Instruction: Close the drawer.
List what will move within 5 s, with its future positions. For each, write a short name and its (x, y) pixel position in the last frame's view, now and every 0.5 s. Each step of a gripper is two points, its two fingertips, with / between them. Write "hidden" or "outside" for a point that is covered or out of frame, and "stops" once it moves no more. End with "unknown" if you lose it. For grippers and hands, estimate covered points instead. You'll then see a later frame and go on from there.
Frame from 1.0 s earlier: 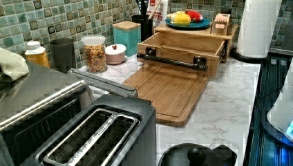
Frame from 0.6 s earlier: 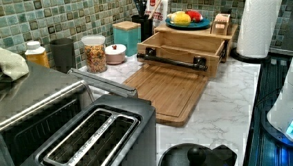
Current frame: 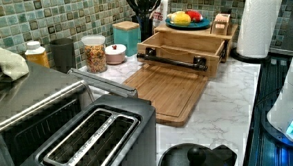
wooden drawer with black handle: (180, 53) (180, 53) (180, 53) (180, 53) (180, 53) (183, 50) (186, 48) (190, 44) (194, 40) stops
black robot gripper: (143, 31)/(146, 31) (144, 48)/(147, 48) (144, 63)/(147, 63) (150, 68)/(154, 68) (153, 69)/(157, 68) (157, 64)/(160, 64) (160, 60)/(163, 60) (165, 54)/(168, 54) (172, 48)/(174, 48) stops

